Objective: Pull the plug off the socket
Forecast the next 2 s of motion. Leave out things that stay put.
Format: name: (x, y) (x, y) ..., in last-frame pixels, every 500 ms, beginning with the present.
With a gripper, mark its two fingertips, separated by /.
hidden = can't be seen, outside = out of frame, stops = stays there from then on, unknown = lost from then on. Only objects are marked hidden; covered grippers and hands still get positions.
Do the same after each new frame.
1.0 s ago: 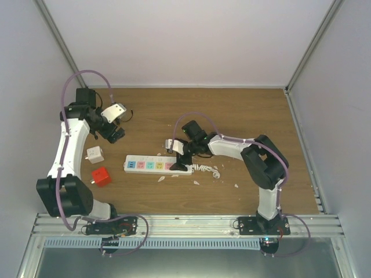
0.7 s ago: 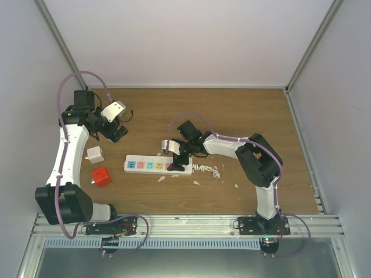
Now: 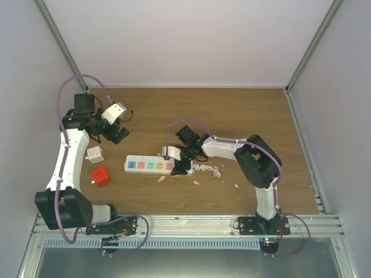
white power strip with colored sockets: (158, 164) (192, 143) (233, 133) (250, 131) (252, 131)
robot's left gripper: (113, 119)/(129, 133) (118, 116)/(134, 130) (125, 110)/(140, 123) (125, 104)/(142, 115) (127, 99)/(143, 108)
robot's right gripper: (172, 174)/(172, 158) (199, 155)/(204, 142) (233, 145)/(245, 137) (247, 140)/(262, 137) (248, 128)/(266, 124)

